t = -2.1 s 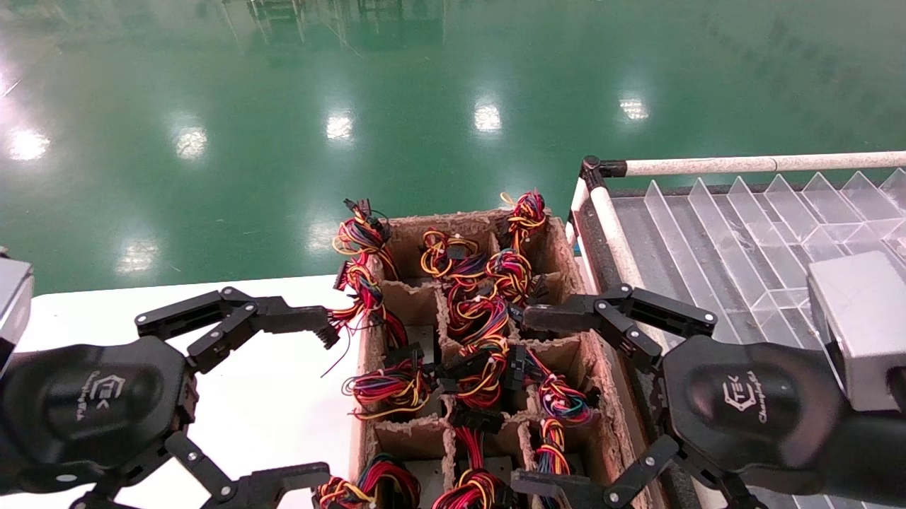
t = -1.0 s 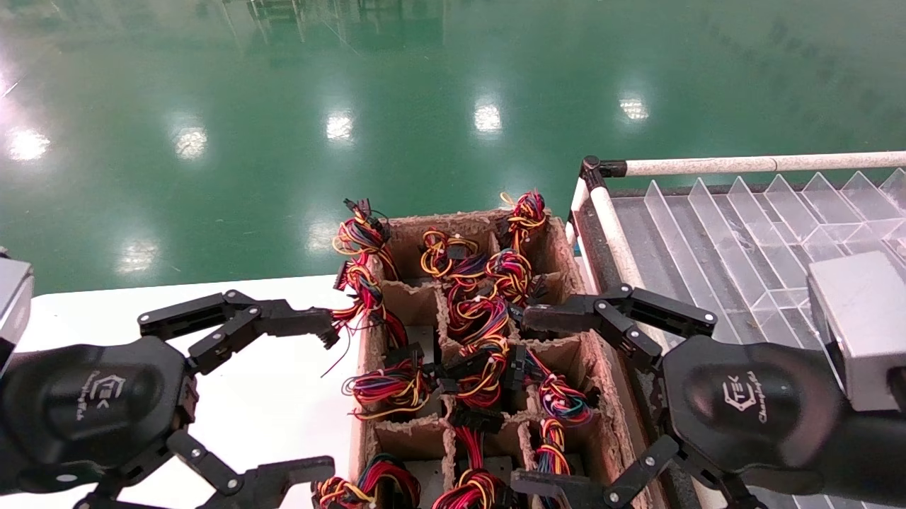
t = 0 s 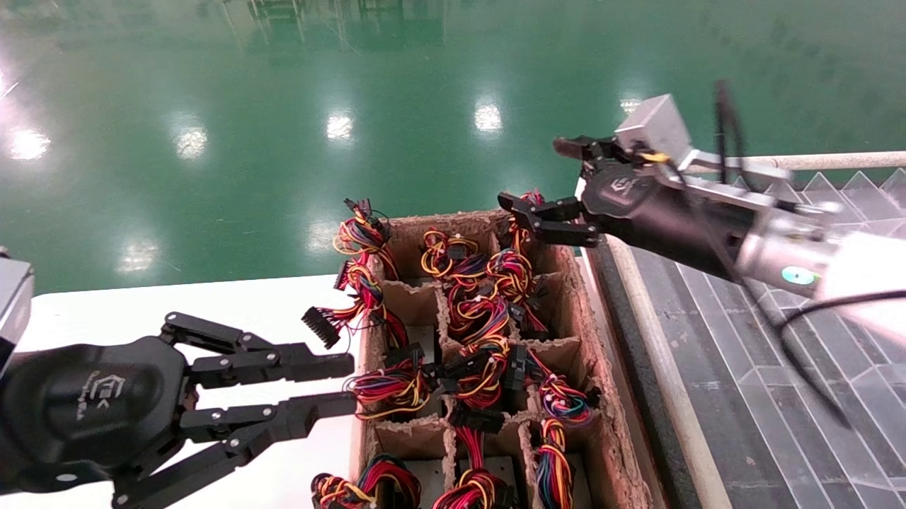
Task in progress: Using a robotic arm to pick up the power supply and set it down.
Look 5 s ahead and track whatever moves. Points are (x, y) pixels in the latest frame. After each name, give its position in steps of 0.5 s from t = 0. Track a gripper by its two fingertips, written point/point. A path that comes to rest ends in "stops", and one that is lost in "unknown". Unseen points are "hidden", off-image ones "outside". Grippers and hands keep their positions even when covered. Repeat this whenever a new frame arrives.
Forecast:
gray power supply with colored cables: (525, 255) (525, 255) (525, 255) (527, 242) (529, 230) (538, 196) (576, 101) (624, 124) (662, 146) (649, 158) (633, 159)
robot's left gripper: (351, 415)/(351, 368) (354, 396)/(354, 385) stops
robot's right gripper: (503, 222)/(541, 175) (502, 219)/(541, 189) (510, 232)/(540, 211) (511, 235)/(526, 224) (510, 209)/(515, 205) (540, 81)/(545, 76) outside outside (669, 43)/(674, 37) (652, 58)/(657, 53) (616, 71)/(620, 66)

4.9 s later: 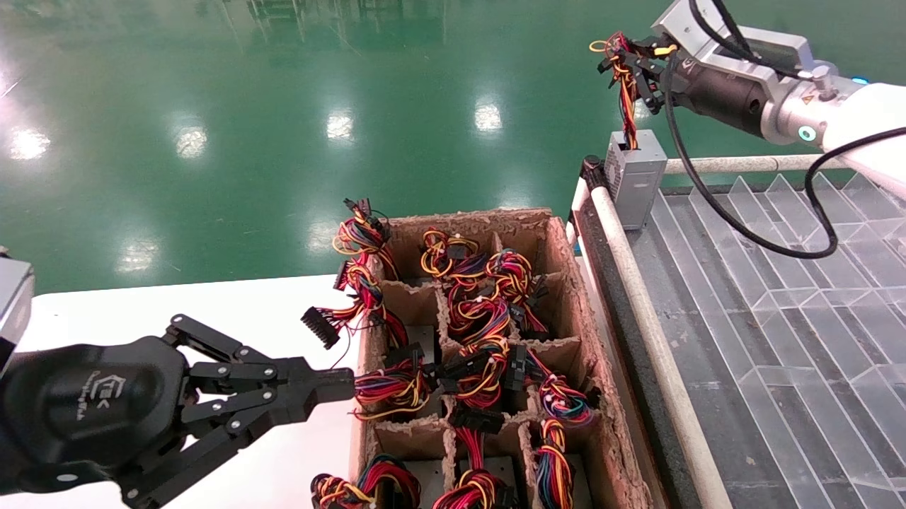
robot's left gripper: (354, 394)/(354, 387) (354, 394)/(354, 387) (354, 394)/(354, 387) (354, 394)/(354, 387) (354, 397)/(354, 385) (350, 419)/(350, 365) (337, 454)/(338, 339) (325, 473)/(328, 327) stops
robot's right gripper: (620, 69)/(624, 63) (608, 75)/(612, 69) (610, 65)/(621, 51) (598, 73)/(626, 37) (561, 139)/(599, 89) (532, 212)/(568, 154) (515, 326)/(539, 245) (526, 506)/(527, 368) outside/(527, 375) (526, 502)/(527, 366) (526, 498)/(527, 364)

